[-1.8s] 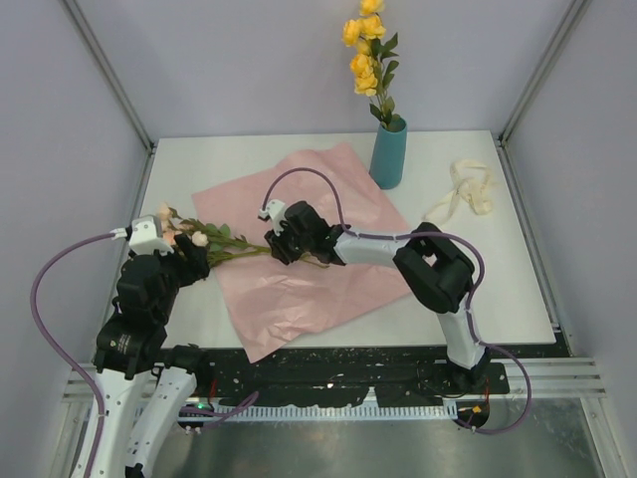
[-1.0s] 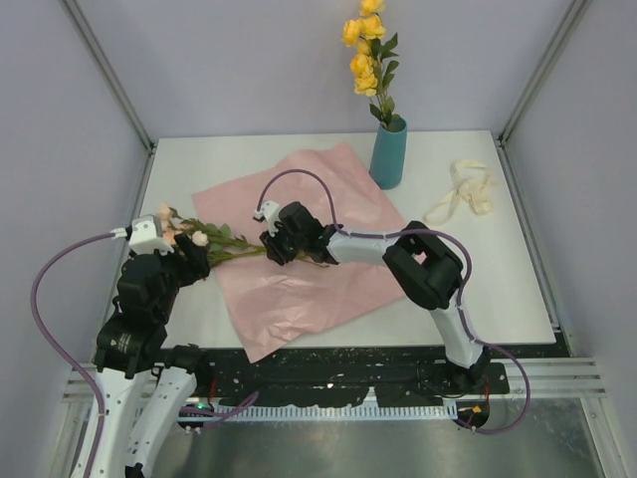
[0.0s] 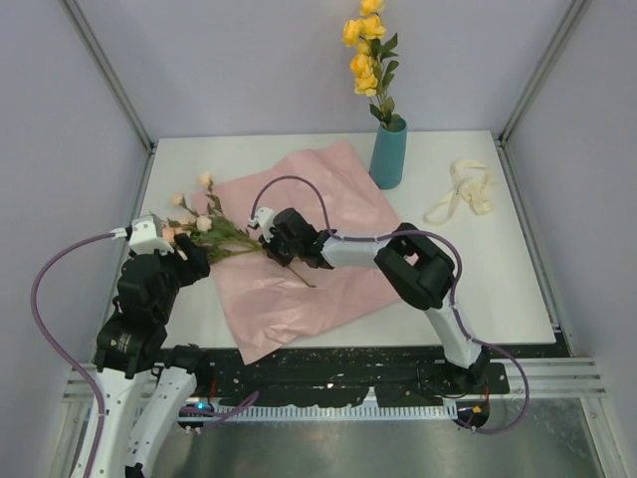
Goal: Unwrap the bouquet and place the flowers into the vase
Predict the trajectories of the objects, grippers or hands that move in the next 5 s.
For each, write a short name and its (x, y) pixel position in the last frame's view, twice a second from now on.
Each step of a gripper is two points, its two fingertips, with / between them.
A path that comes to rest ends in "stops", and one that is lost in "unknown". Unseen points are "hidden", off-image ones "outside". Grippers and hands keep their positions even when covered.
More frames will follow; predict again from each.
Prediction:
cream rose stem: (231, 229) (217, 222) (221, 200) (227, 197) (235, 202) (237, 206) (234, 212) (235, 207) stops
peach rose stem: (227, 243) (227, 241) (229, 238) (237, 254) (239, 258) (239, 258) (241, 256) (244, 235) (251, 238) (255, 241) (256, 246)
robot's left gripper: (178, 254)/(204, 246) (178, 254)/(204, 246) (199, 255)/(224, 248) (240, 246)/(260, 236) (253, 249)/(270, 238) (260, 247)/(277, 238) (262, 243)/(274, 236) (266, 235)/(267, 234) stops
robot's right gripper: (270, 255)/(270, 255) (263, 250)/(263, 250) (268, 239)/(269, 239) (277, 239)/(277, 238) (281, 246)/(281, 246) (280, 253)/(280, 252) (277, 259)/(278, 259) (277, 265)/(280, 262) (289, 247)/(305, 234) (301, 260)/(317, 246) (299, 263)/(315, 251)

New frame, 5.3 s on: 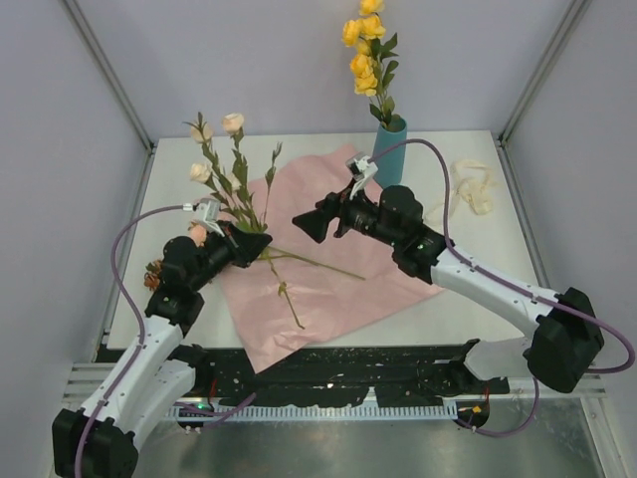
cream rose stem: (244, 203) (259, 207) (264, 208) (266, 190) (354, 100) (423, 44) (416, 38) (413, 53) (410, 69) (408, 80) (408, 80)
robot's left gripper: (269, 235)/(269, 235) (281, 244)/(281, 244) (282, 246)/(283, 246) (273, 238)/(291, 246) (251, 237)/(277, 250) (223, 246)/(255, 255) (214, 248)/(248, 255) (213, 248)/(248, 255) (213, 248)/(248, 255) (211, 248)/(246, 254) (191, 248)/(229, 249)
robot's right gripper: (293, 220)/(314, 206) (262, 228)/(281, 217) (251, 230)/(267, 221) (260, 214)/(261, 213) (340, 120)/(341, 119) (412, 53)/(413, 52) (406, 47)/(407, 47) (395, 81)/(398, 80) (383, 99)/(410, 91) (392, 104)/(423, 94) (351, 160)/(373, 151)

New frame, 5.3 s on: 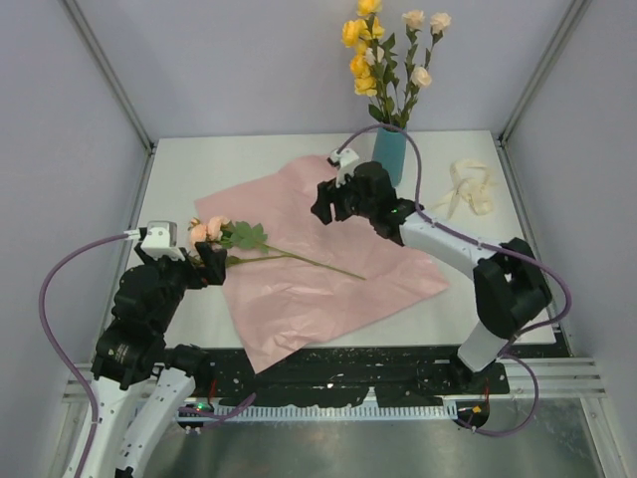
peach rose stem: (259, 246) (259, 246) (259, 246) (264, 232) (288, 174) (312, 115) (344, 60) (396, 23) (407, 19) (409, 25) (399, 49)
robot's right gripper: (313, 209)/(330, 200) (277, 243)/(290, 233) (274, 252)/(284, 244) (272, 253)/(277, 248) (269, 243)/(270, 242) (274, 186)/(275, 185) (364, 89)/(365, 88) (388, 58)/(389, 57) (404, 41)/(406, 40) (405, 45)/(407, 44) (395, 78)/(405, 75)

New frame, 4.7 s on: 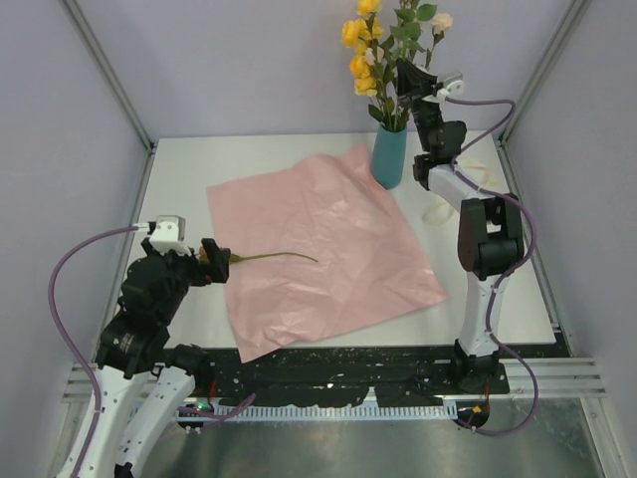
peach rose stem: (410, 28) (390, 64) (364, 68) stops
brown rose stem: (219, 261) (219, 261) (219, 261) (219, 261) (219, 261) (219, 261) (219, 261) (218, 258) (218, 252) (232, 213) (289, 134)
robot's left gripper: (190, 248)/(228, 248) (192, 248)/(230, 249) (192, 248)/(230, 249) (185, 248)/(224, 248) (171, 251)/(211, 247) (169, 253)/(209, 249) (169, 254)/(209, 250) (169, 254)/(209, 250) (169, 254)/(209, 250) (176, 253)/(214, 250) (208, 252)/(242, 254)
robot's right gripper: (401, 58)/(402, 58) (390, 93)/(410, 86) (402, 87)/(429, 79) (347, 132)/(367, 124) (266, 221)/(279, 208) (244, 262)/(254, 247) (244, 267)/(254, 252) (245, 265)/(249, 258) (247, 265)/(248, 265) (254, 231)/(254, 231) (300, 190)/(301, 189)

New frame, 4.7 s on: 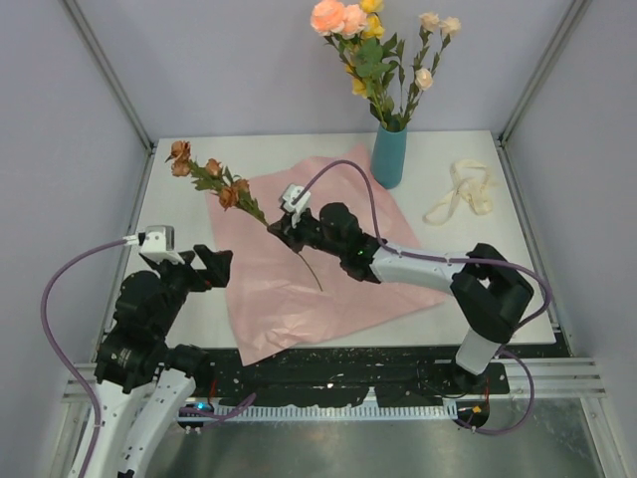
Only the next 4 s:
brown rose stem: (237, 199) (316, 103) (384, 80) (406, 47) (410, 43) (400, 61) (392, 74) stops
robot's left gripper: (194, 251)/(230, 250) (214, 250)/(248, 256) (212, 251)/(247, 257) stops
robot's right gripper: (270, 226)/(271, 226) (333, 154)/(333, 153) (385, 106)/(386, 106) (404, 58)/(405, 58) (412, 46)/(413, 45) (400, 69)/(401, 68) (388, 109)/(400, 103) (400, 95)/(418, 89) (406, 118)/(436, 116)

